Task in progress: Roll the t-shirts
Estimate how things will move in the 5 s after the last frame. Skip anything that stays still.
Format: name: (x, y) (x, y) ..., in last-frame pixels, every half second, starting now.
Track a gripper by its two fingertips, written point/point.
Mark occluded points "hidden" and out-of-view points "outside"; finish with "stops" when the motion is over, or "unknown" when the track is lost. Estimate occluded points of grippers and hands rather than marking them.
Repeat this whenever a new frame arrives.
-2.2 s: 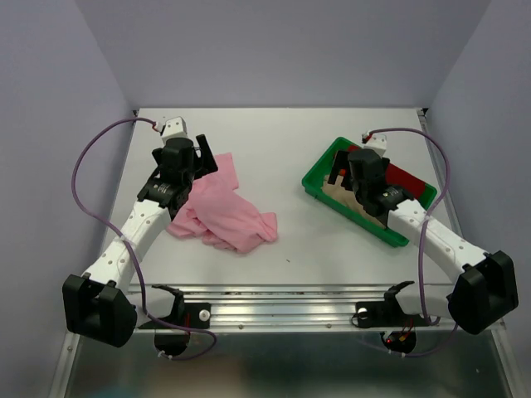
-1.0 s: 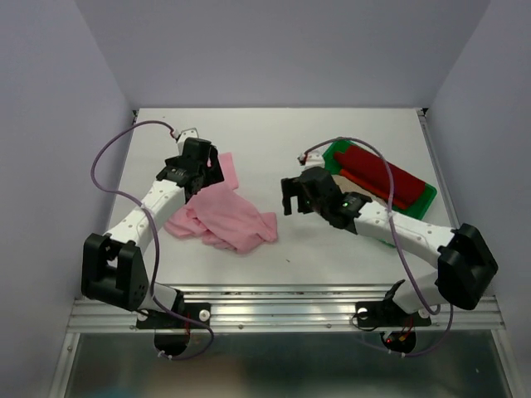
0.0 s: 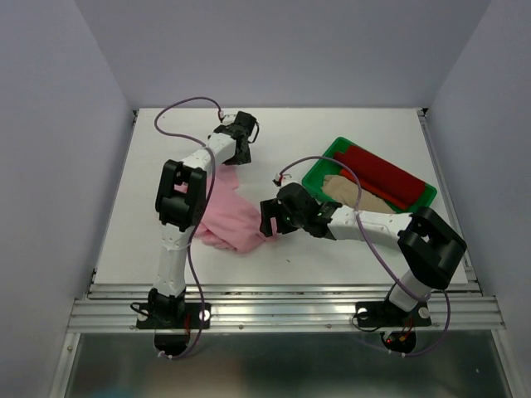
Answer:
pink t-shirt: (221, 210) (219, 210) (218, 204) (223, 139) (233, 152) (232, 178) (230, 182) stops
green plastic bin: (370, 190) (370, 190) (370, 190) (370, 190) (370, 190) (370, 190) (370, 190) (379, 182) (383, 177) stops
robot's left gripper: (216, 166)/(237, 163) (229, 170)/(229, 170) (224, 151)/(224, 151) (158, 38)/(158, 38) (165, 118)/(165, 118) (154, 160)/(177, 148) (168, 167)/(188, 156) (172, 167)/(192, 156) (170, 175)/(190, 164) (167, 191)/(186, 180) (169, 193)/(188, 183)
robot's right gripper: (261, 228)/(282, 222) (260, 229)/(277, 224) (267, 217)/(267, 217) (268, 115)/(268, 115) (261, 179)/(261, 179) (272, 202)/(292, 197) (296, 193)/(309, 193) (316, 187)/(329, 189) (299, 183)/(315, 184) (263, 213)/(281, 210) (264, 220)/(277, 218)

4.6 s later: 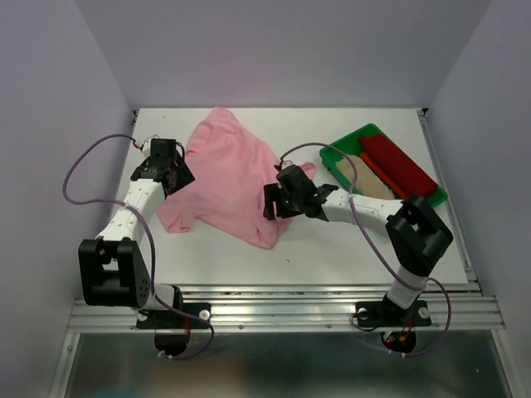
pink t-shirt: (230, 182) (230, 182) (230, 180) (237, 180) (245, 190) (245, 190) (247, 189) (248, 177) (255, 173) stops
robot's left gripper: (168, 191)/(187, 180) (169, 193)/(188, 183) (171, 184)/(189, 173) (172, 173)/(190, 162) (176, 182)/(194, 172) (191, 190)/(208, 182) (191, 195)/(207, 187) (192, 179)/(208, 171) (196, 179)/(212, 172) (181, 169)/(200, 161) (175, 202)/(191, 195)
robot's right gripper: (265, 214)/(281, 211) (264, 220)/(277, 219) (281, 212)/(281, 212) (306, 245)/(308, 245) (315, 209)/(323, 211) (302, 175)/(303, 175) (313, 182)/(314, 182) (309, 162)/(309, 162) (321, 159)/(322, 159) (318, 159)/(325, 161) (298, 167)/(308, 169)

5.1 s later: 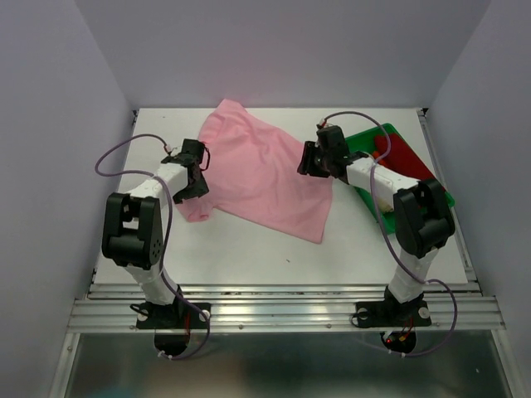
robot's left gripper: (181, 201)/(197, 195) (188, 204)/(200, 201) (192, 203)/(192, 203) (165, 213)/(177, 205) (156, 218)/(168, 207) (164, 221)/(173, 212) (169, 215)/(169, 215) (165, 199)/(165, 199) (167, 201)/(167, 201) (167, 200)/(167, 200) (165, 191)/(165, 191)
robot's right gripper: (299, 170)/(309, 171) (300, 172)/(310, 173) (299, 172)/(309, 173) (300, 174)/(310, 175) (300, 173)/(313, 175) (299, 175)/(316, 178) (300, 176)/(317, 178) (306, 209)/(327, 215) (315, 234)/(329, 241) (317, 236)/(321, 238) (325, 225)/(325, 225)

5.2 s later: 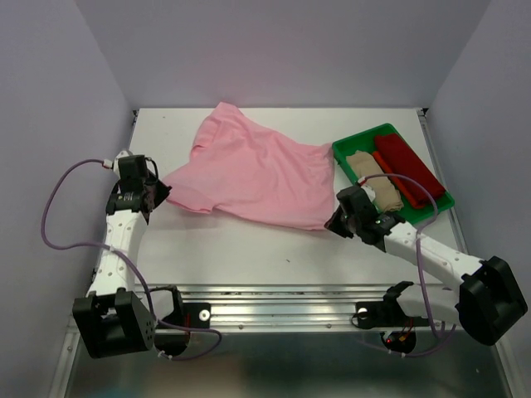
pink t-shirt: (253, 172) (256, 180) (256, 180) (256, 179) (255, 178) (251, 182) (251, 185) (250, 182) (241, 170) (216, 146) (208, 147)
robot's left gripper: (166, 192)/(166, 192) (176, 212)/(176, 212) (176, 210)/(176, 210) (174, 207)/(174, 207) (169, 198)/(169, 198) (168, 206)/(168, 206) (168, 206)/(168, 206) (168, 206)/(168, 206) (155, 161)/(155, 161) (106, 64)/(106, 64) (54, 35)/(54, 35)
robot's right gripper: (327, 225)/(327, 225) (325, 234)/(338, 242) (322, 240)/(332, 248) (327, 238)/(327, 238) (327, 220)/(327, 220) (325, 230)/(336, 238) (324, 243)/(336, 252) (320, 244)/(325, 247) (317, 187)/(317, 187) (330, 110)/(330, 110) (341, 101)/(341, 101)

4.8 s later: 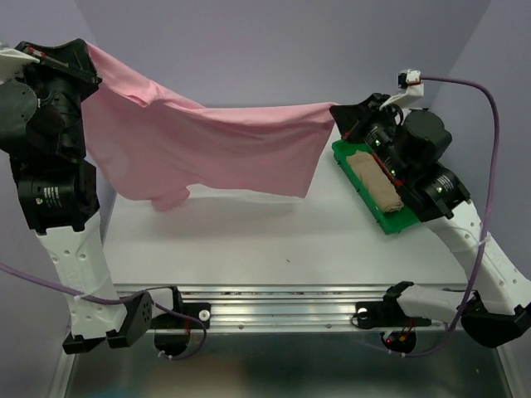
pink t-shirt: (203, 137) (216, 163) (228, 189) (241, 207) (243, 196) (243, 195) (243, 198) stops
robot's left gripper: (78, 38)/(78, 38) outside (101, 59)/(101, 59) (171, 120)/(171, 120) (183, 97)/(183, 97) (185, 125)/(185, 125) (178, 135)/(178, 135) (181, 164)/(181, 164) (179, 176)/(179, 176) (170, 189)/(185, 176) (175, 162)/(175, 162)
robot's right gripper: (334, 104)/(334, 104) (359, 104)/(359, 104) (335, 131)/(335, 131) (329, 158)/(329, 158) (330, 154)/(330, 154) (327, 154)/(327, 154) (329, 164)/(329, 164) (329, 168)/(329, 168) (328, 168)/(328, 168) (323, 173)/(335, 176) (325, 155)/(326, 155)

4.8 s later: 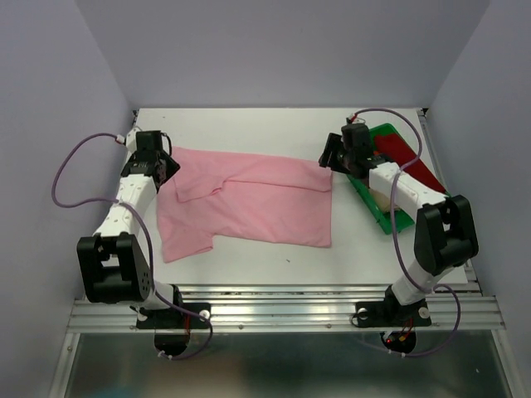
pink t-shirt: (242, 201) (242, 201) (242, 198) (240, 192) (238, 189) stops
robot's left gripper: (168, 174)/(173, 169) (185, 166)/(185, 166) (186, 174)/(186, 174) (185, 160)/(185, 160) (157, 156)/(162, 153) (160, 231)/(167, 224) (161, 237)/(167, 229) (165, 246)/(171, 235) (169, 240)/(170, 239) (166, 230)/(166, 230) (158, 207)/(158, 207)
robot's right gripper: (322, 159)/(336, 163) (319, 161)/(319, 161) (323, 168)/(323, 168) (318, 161)/(318, 161) (299, 149)/(304, 150) (298, 166)/(305, 167) (298, 166)/(305, 167) (298, 170)/(306, 171) (299, 170)/(307, 171) (304, 185)/(316, 187) (312, 226)/(326, 232)

